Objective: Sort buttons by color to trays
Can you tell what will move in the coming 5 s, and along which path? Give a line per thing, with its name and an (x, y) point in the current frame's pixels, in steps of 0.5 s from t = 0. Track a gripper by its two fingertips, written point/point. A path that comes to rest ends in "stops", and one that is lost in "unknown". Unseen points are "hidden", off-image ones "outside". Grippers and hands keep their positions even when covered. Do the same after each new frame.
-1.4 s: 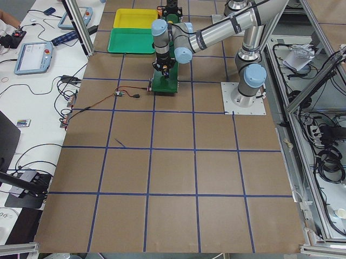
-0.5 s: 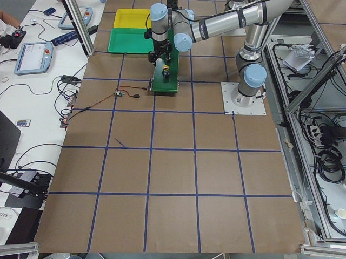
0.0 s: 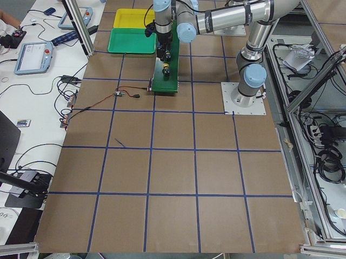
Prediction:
yellow-capped black button: (166, 69) (166, 67) (166, 66) (167, 64) (167, 63) (167, 61) (167, 59) (167, 57) (168, 55) (168, 54) (168, 52)
green-capped black button: (168, 56) (168, 55) (168, 53) (168, 51) (168, 50) (169, 48) (169, 46) (169, 45) (169, 43) (169, 41) (170, 40)
robot's left gripper: (162, 61)/(168, 51) (164, 55)/(168, 44) (165, 53)/(167, 42) (166, 52)/(168, 41) (167, 51)/(168, 40) stops
robot's right gripper: (177, 23)/(167, 23) (173, 24)/(169, 24) (165, 18)/(160, 17) (152, 8)/(148, 8) (148, 7)/(144, 7) (151, 7)/(143, 6) (161, 8)/(150, 7) (169, 15)/(158, 15) (171, 22)/(160, 22) (173, 27)/(162, 27) (173, 29)/(164, 28)

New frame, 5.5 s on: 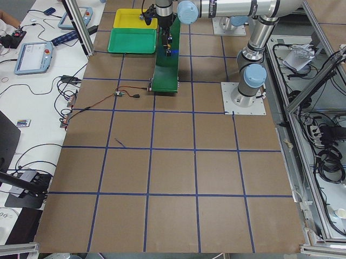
yellow-capped black button: (169, 50) (169, 48) (169, 47) (169, 45) (169, 43) (169, 42) (170, 40) (170, 39) (170, 38) stops
green-capped black button: (170, 38) (170, 37) (170, 36) (170, 34) (170, 33) (170, 32) (171, 30) (171, 29) (171, 27) (171, 26) hidden
green-capped black button: hidden hidden (144, 25) (145, 28) (145, 34) stops
robot's right gripper: (169, 28)/(165, 27) (156, 22)/(151, 22) (147, 27)/(143, 26) (148, 30)/(143, 30) (153, 26)/(142, 26) (167, 19)/(156, 19) (175, 22)/(164, 22) stops

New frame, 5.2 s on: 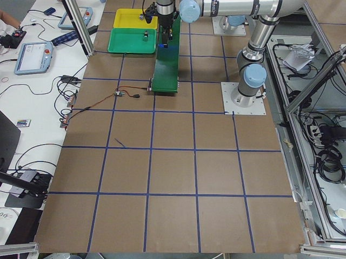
yellow-capped black button: (170, 35) (170, 33) (170, 32) (170, 31) (170, 29) (170, 28) (171, 27) (171, 25) (171, 24) (171, 23) (171, 21)
robot's right gripper: (172, 25)/(167, 24) (166, 21)/(162, 21) (154, 18)/(150, 17) (148, 27)/(144, 27) (145, 36)/(141, 36) (149, 37)/(140, 36) (154, 24)/(142, 23) (166, 17)/(154, 17) (170, 20)/(160, 19) (176, 21)/(165, 21) (175, 21)/(168, 22)

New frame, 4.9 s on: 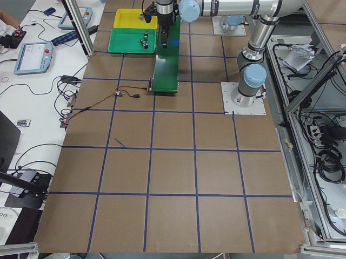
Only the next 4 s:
yellow-capped black button: (171, 21) hidden hidden hidden (142, 22) stops
robot's left gripper: (165, 48)/(167, 37) (165, 48)/(167, 37) (165, 48)/(167, 37) (165, 48)/(167, 37) (166, 47)/(168, 36) (167, 46)/(169, 35) (164, 43)/(166, 32) stops
robot's right gripper: (175, 21)/(167, 22) (172, 19)/(167, 20) (157, 14)/(152, 14) (149, 19)/(143, 19) (154, 13)/(142, 13) outside outside outside outside

